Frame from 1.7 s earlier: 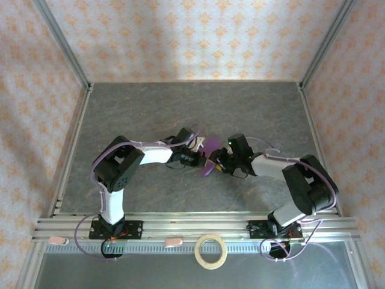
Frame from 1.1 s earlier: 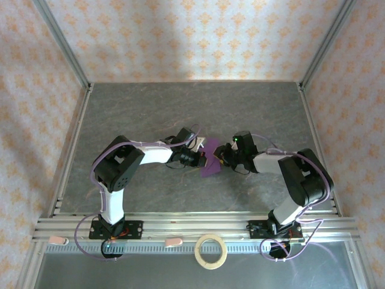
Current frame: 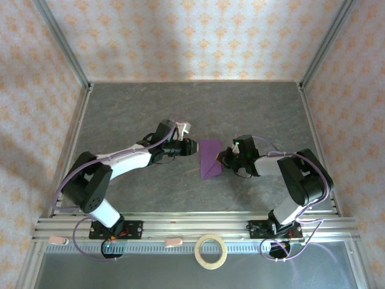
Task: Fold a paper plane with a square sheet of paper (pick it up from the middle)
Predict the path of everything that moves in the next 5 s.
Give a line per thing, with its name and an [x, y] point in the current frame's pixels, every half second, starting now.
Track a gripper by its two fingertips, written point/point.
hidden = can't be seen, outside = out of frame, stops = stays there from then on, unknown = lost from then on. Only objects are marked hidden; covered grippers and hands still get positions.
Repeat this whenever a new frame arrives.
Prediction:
purple sheet of paper: [210, 158] [218, 152] [225, 145] [229, 142] [215, 148] [203, 153] stops
robot's left gripper: [195, 148]/[198, 148] [182, 150]/[185, 150] [151, 142]/[163, 139] [128, 144]/[147, 137] [127, 146]/[146, 139] [147, 151]/[161, 147] [172, 154]/[181, 151] [183, 153]/[190, 150] [189, 157]/[195, 154] [192, 157]/[197, 155] [194, 157]/[199, 155]
robot's right gripper: [217, 159]/[217, 159] [222, 151]/[222, 151] [229, 134]/[229, 134] [227, 141]/[227, 141] [199, 150]/[203, 150] [199, 141]/[205, 143] [211, 151]/[212, 151] [211, 157]/[211, 157] stops

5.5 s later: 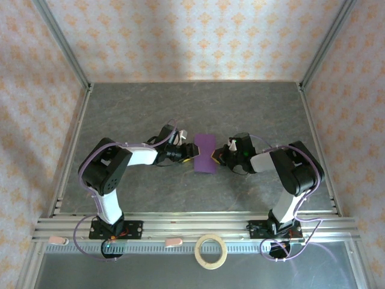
robot's right gripper: [212, 157]/[212, 157] [212, 157]/[212, 157] [212, 157]/[212, 157] [212, 157]/[212, 157] [212, 157]/[213, 158] [214, 153]/[217, 156] [209, 158]/[215, 157] [199, 171]/[208, 165] [202, 170]/[211, 163] [200, 173]/[209, 165] [200, 169]/[207, 164]

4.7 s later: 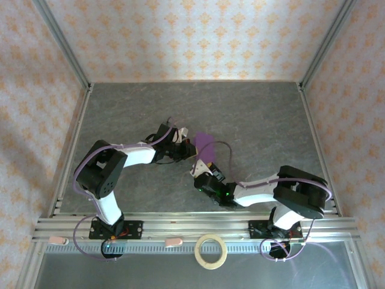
purple sheet of paper: [205, 151] [205, 151] [205, 151] [205, 151] [204, 152] [203, 153] [201, 153] [200, 158] stops
robot's left gripper: [197, 153]/[197, 153] [197, 153]/[197, 153] [197, 153]/[197, 153] [197, 153]/[197, 153] [197, 153]/[197, 153] [190, 153]/[196, 150] [180, 139]/[185, 136] [193, 134]/[194, 133] [199, 150]/[199, 150] stops
robot's right gripper: [200, 172]/[208, 165] [201, 168]/[206, 164] [202, 167]/[205, 164] [201, 167]/[204, 165] [202, 167]/[204, 166] [199, 168]/[199, 168] [190, 164]/[190, 164] [191, 171]/[191, 171] [193, 172]/[193, 172] [196, 168]/[196, 168] [197, 167]/[197, 167]

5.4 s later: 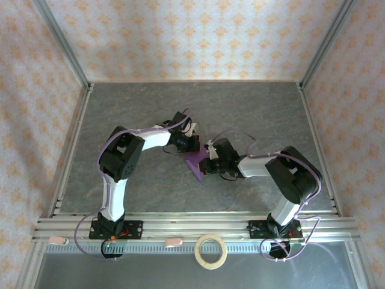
robot's left gripper: [198, 149]/[199, 149] [198, 149]/[199, 149] [198, 149]/[199, 149] [198, 149]/[199, 149] [198, 149]/[199, 149] [198, 149]/[199, 149] [198, 149]/[199, 149] [198, 149]/[199, 149] [198, 149]/[199, 148] [193, 139]/[196, 138] [192, 156]/[192, 155]

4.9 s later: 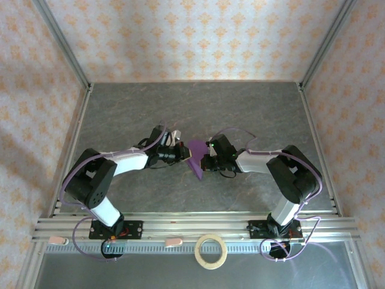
robot's left gripper: [191, 155]/[191, 155] [197, 158]/[197, 158] [191, 164]/[191, 164] [193, 159]/[193, 159] [193, 165]/[193, 165] stops
robot's right gripper: [202, 165]/[202, 165] [202, 165]/[202, 165] [202, 165]/[202, 165] [202, 165]/[202, 165] [201, 165]/[202, 165] [198, 159]/[201, 160] [193, 171]/[193, 171] [199, 178]/[199, 178] [194, 172]/[194, 172] [198, 179]/[198, 179] [200, 177]/[200, 177]

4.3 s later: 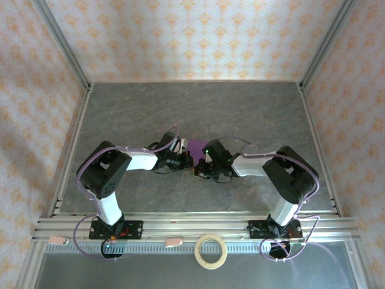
robot's left gripper: [193, 164]/[193, 164] [193, 164]/[193, 164] [193, 164]/[193, 164] [193, 164]/[193, 164] [195, 163]/[196, 163] [191, 166]/[191, 166] [183, 159]/[184, 159] [192, 159]/[192, 159] [192, 163]/[193, 163] stops
robot's right gripper: [195, 175]/[195, 175] [202, 183]/[202, 183] [192, 169]/[192, 169] [197, 175]/[197, 175] [198, 176]/[198, 176] [198, 176]/[198, 176] [198, 176]/[198, 176] [198, 177]/[198, 177] [198, 175]/[198, 175] [197, 174]/[197, 174] [203, 180]/[203, 180]

